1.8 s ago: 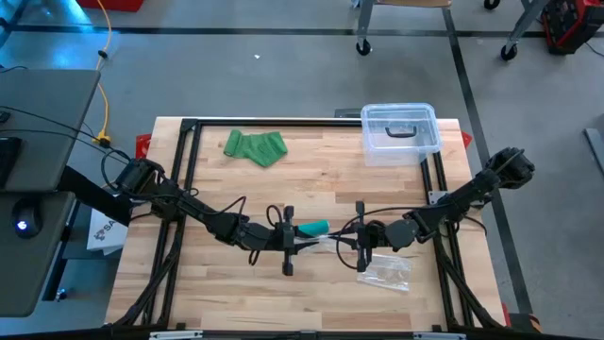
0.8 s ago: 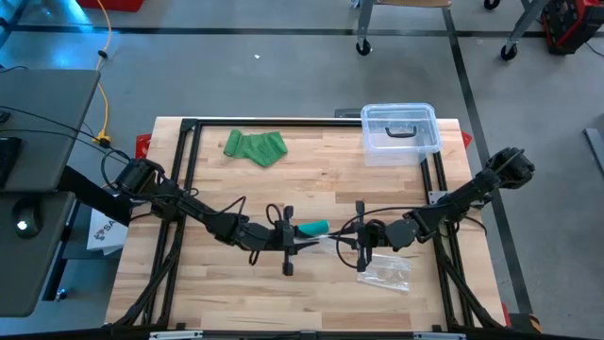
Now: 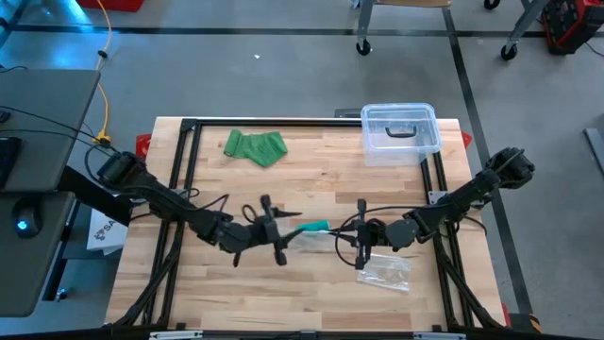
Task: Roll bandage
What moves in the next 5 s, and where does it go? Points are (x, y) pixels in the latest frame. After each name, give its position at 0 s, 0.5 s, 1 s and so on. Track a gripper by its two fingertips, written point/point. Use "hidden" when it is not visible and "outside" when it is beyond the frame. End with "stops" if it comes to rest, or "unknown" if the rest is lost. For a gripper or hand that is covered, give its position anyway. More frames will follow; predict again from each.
clear plastic zip bag: (312, 242) (313, 240) (314, 239) (314, 238) (314, 239) (313, 240) (313, 240) (312, 240) (310, 224) (310, 237) (313, 239)
robot's left gripper: (303, 214)/(306, 228) (310, 222)/(312, 237) (327, 226)/(329, 239) (325, 229)/(326, 237) (324, 229)/(325, 234) (318, 229)/(319, 232) (301, 231)/(301, 234) (301, 233)/(302, 238) (312, 228)/(313, 239) (309, 225)/(310, 235) (311, 226)/(312, 234)

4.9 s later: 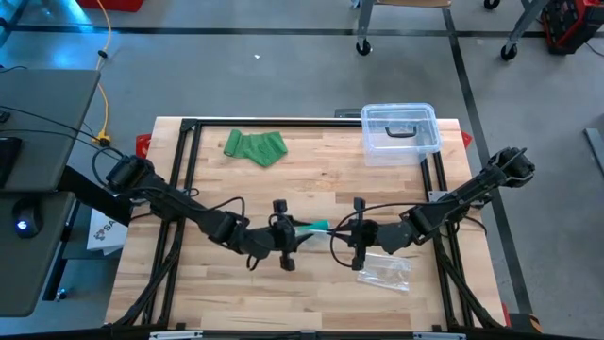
clear plastic zip bag: (313, 239) (313, 240) (312, 240) (312, 239) (313, 239) (313, 238) (310, 239) (301, 243) stops
robot's left gripper: (312, 225)/(313, 234) (304, 226)/(305, 231) (303, 225)/(304, 234) (309, 222)/(310, 232) (308, 226)/(309, 229) (300, 228)/(301, 231) (292, 233)/(292, 235) (280, 238)/(281, 244) (290, 237)/(291, 244) (290, 240)/(290, 247) (282, 241)/(282, 246)
robot's right gripper: (326, 232)/(326, 232) (326, 232)/(326, 232) (326, 232)/(326, 232) (326, 232)/(326, 232) (326, 232)/(326, 232) (326, 232)/(326, 232) (326, 232)/(326, 232) (320, 238)/(320, 238) stops

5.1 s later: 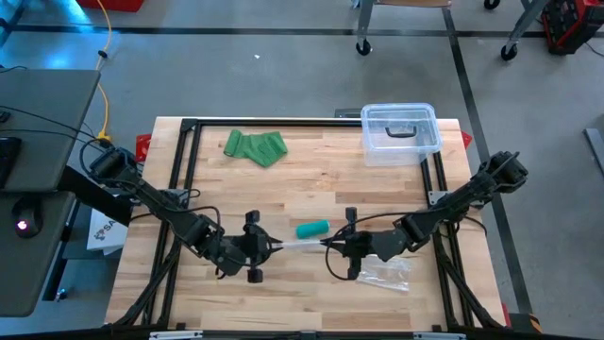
robot's left gripper: (282, 242)/(283, 246) (284, 237)/(284, 239) (281, 238)/(281, 240) (279, 240)/(279, 243) (279, 243)/(279, 251) (283, 228)/(284, 240) (293, 226)/(294, 236) (295, 232)/(295, 242) (296, 233)/(296, 243) (298, 234)/(298, 244) (295, 230)/(295, 240)

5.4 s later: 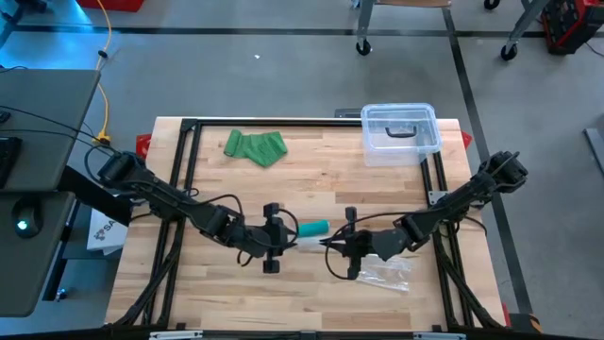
clear plastic zip bag: (306, 245) (302, 241) (297, 226) (294, 205) (304, 214) (303, 209) (303, 205) (308, 201) (308, 204) (301, 199) (300, 201)
robot's left gripper: (296, 233)/(297, 242) (296, 237)/(296, 238) (270, 210)/(270, 210) (276, 218)/(276, 218) (286, 224)/(286, 224) (291, 223)/(291, 223) (293, 212)/(293, 212) (293, 210)/(293, 210) (293, 213)/(293, 213) (297, 217)/(297, 217) (298, 219)/(298, 219)
robot's right gripper: (319, 242)/(319, 242) (317, 244)/(317, 244) (311, 226)/(313, 216) (313, 255)/(310, 242) (301, 246)/(298, 235) (301, 233)/(297, 224) (310, 233)/(306, 223) (302, 235)/(299, 225) (297, 226)/(297, 218) (302, 219)/(302, 219) (299, 204)/(299, 204)

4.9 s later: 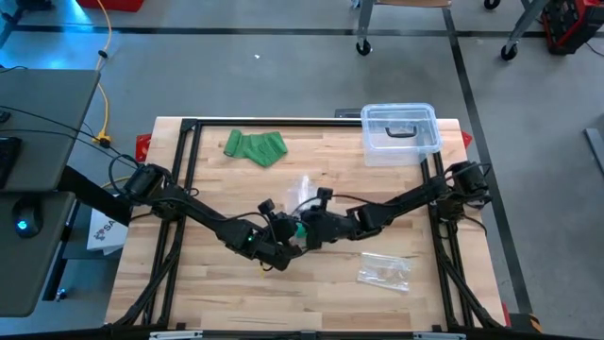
teal rolled bandage: (312, 229) (312, 229) hidden (312, 229) (312, 229) (312, 229) (312, 230) (316, 235) (317, 218) (315, 218) (307, 206)
clear plastic zip bag: (302, 199) (293, 208) (285, 211) (289, 207) (292, 202) (294, 197) (294, 198) (294, 198) (300, 201) stops
robot's left gripper: (298, 217)/(298, 217) (297, 222)/(297, 222) (297, 225)/(297, 225) (293, 220)/(293, 220) (290, 213)/(290, 213) (285, 212)/(285, 212) (285, 214)/(285, 214) (287, 215)/(287, 215) (298, 218)/(298, 218) (300, 217)/(300, 217) (308, 223)/(308, 223)
robot's right gripper: (298, 210)/(298, 210) (297, 215)/(300, 203) (295, 224)/(293, 209) (294, 227)/(292, 211) (305, 240)/(301, 222) (322, 239)/(321, 221) (318, 239)/(317, 224) (322, 238)/(322, 237) (326, 223)/(326, 221) (323, 225)/(323, 223) (314, 213)/(315, 211)

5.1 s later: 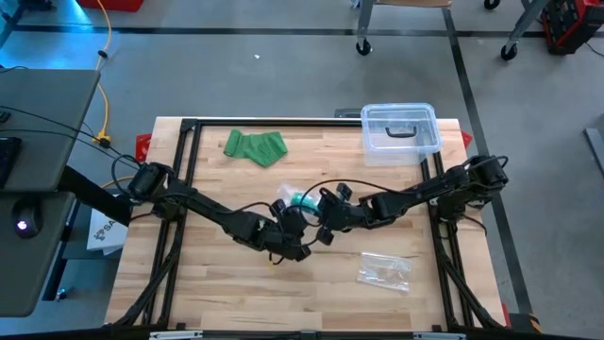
teal rolled bandage: (305, 203) (311, 212) (305, 209) (290, 199) (300, 205) (304, 205) (304, 204) (304, 203) (306, 207) (310, 215) (314, 222)
clear plastic zip bag: (299, 203) (305, 210) (301, 209) (292, 201) (307, 211) (308, 211) (309, 210) (310, 210) (310, 213) (310, 218) (310, 223)
robot's left gripper: (308, 223)/(308, 223) (308, 230)/(308, 230) (297, 221)/(297, 221) (285, 204)/(285, 204) (304, 223)/(304, 224) (300, 235)/(301, 248) (297, 232)/(296, 243) (295, 230)/(295, 232) (299, 232)/(299, 234) (299, 233)/(299, 236) (295, 229)/(296, 240)
robot's right gripper: (313, 212)/(314, 209) (308, 228)/(311, 215) (318, 238)/(318, 222) (324, 246)/(322, 229) (330, 236)/(331, 220) (331, 235)/(332, 220) (330, 236)/(332, 220) (324, 247)/(323, 232) (308, 242)/(306, 228) (308, 230)/(308, 230) (310, 232)/(310, 231)

